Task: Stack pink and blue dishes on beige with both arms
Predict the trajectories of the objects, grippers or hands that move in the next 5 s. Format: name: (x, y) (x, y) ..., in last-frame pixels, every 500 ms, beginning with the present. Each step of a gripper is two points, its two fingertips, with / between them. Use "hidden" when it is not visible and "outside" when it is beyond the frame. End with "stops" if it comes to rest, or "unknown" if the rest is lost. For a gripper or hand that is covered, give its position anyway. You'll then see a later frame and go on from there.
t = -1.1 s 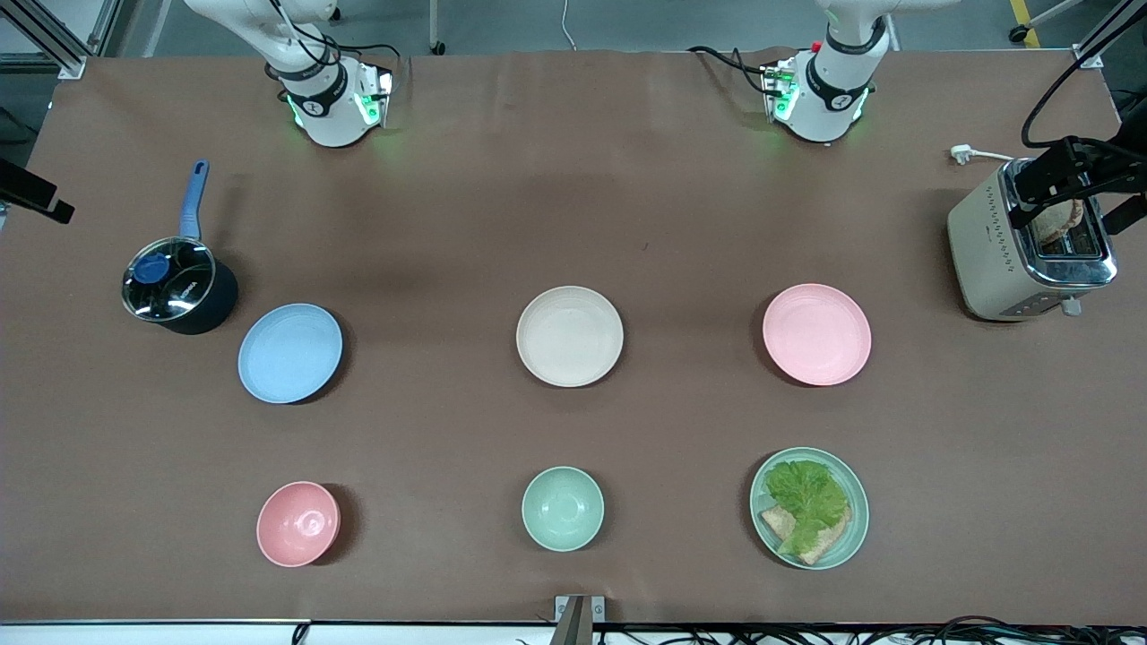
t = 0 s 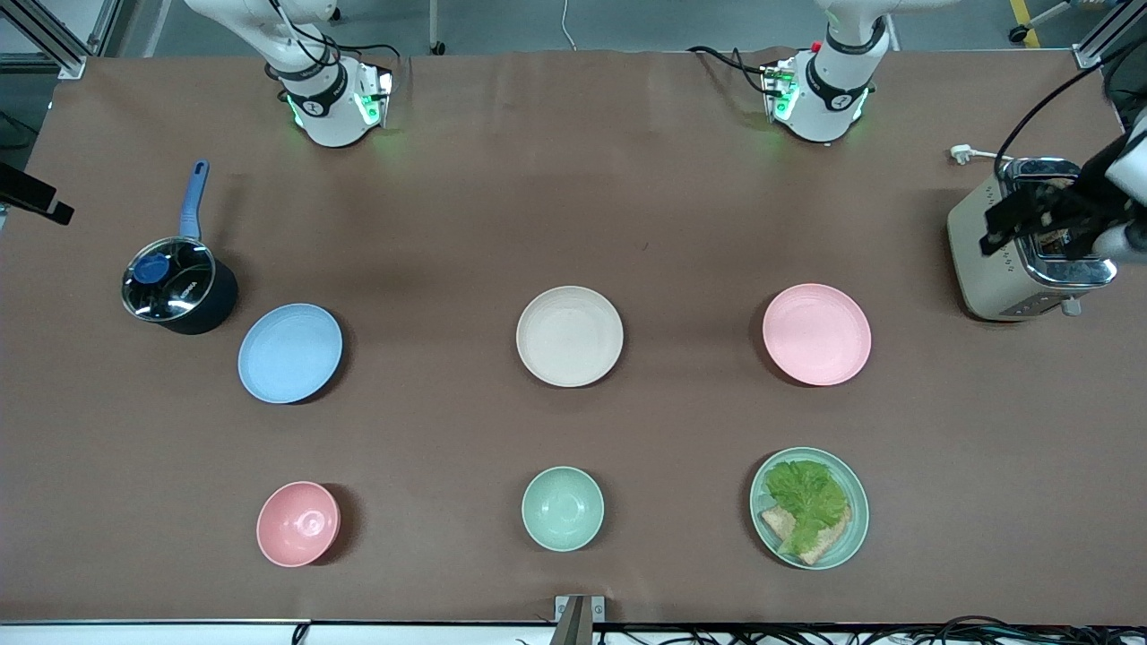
pink plate: (817, 333) (817, 333) (817, 333) (817, 333) (816, 334) (790, 336) (711, 335) (633, 334) (571, 334) stops
blue plate: (290, 353) (290, 353) (290, 353) (290, 353) (290, 353) (291, 353) (293, 352) (296, 352) (295, 349) (283, 339) (437, 341)
robot's left gripper: (986, 249)/(1062, 255) (911, 309)/(973, 318) (856, 344)/(905, 358) (847, 354)/(886, 366) (847, 345)/(861, 349) (849, 351)/(851, 352) (740, 336)/(743, 337) (616, 321)/(618, 322) (615, 340)/(618, 341) (604, 339)/(624, 343) (642, 344)/(692, 354)
robot's right gripper: outside/(67, 217) (3, 205)/(73, 217) (3, 206)/(72, 217) (9, 231)/(79, 237) (127, 320)/(177, 319) (194, 346)/(234, 340) (223, 351)/(254, 345) (242, 350)/(260, 347) (249, 350)/(251, 350) (234, 331)/(236, 331) (382, 330)/(385, 331)

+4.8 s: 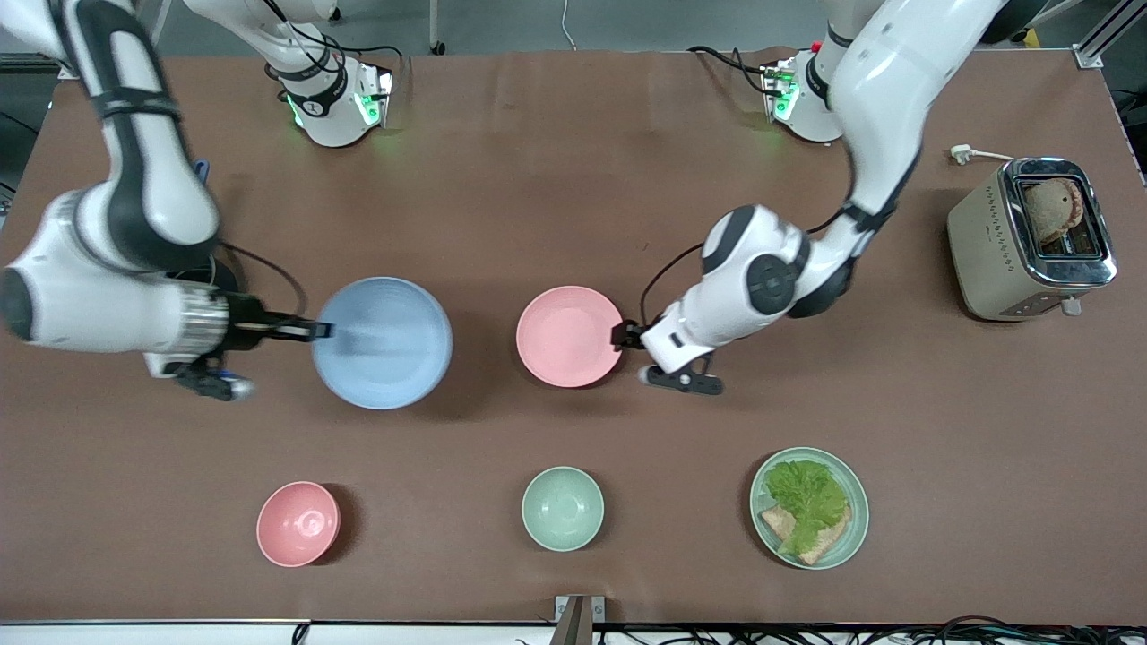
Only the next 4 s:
blue plate: (382, 342) (525, 339) (563, 330) stops
robot's left gripper: (615, 347)/(656, 355) (682, 335)/(737, 345) (816, 339)/(879, 343) (936, 239)/(1013, 243) (965, 197)/(1047, 200) (961, 221)/(1040, 221) (958, 220)/(1036, 220) (966, 220)/(1044, 220) (970, 221)/(1049, 220)
robot's right gripper: (324, 329)/(326, 329) (472, 324)/(474, 325) (514, 318)/(516, 318) (518, 311)/(520, 312) (503, 314)/(526, 318) (371, 306)/(420, 313) (139, 273)/(192, 295) (10, 189)/(76, 210) (1, 205)/(70, 223)

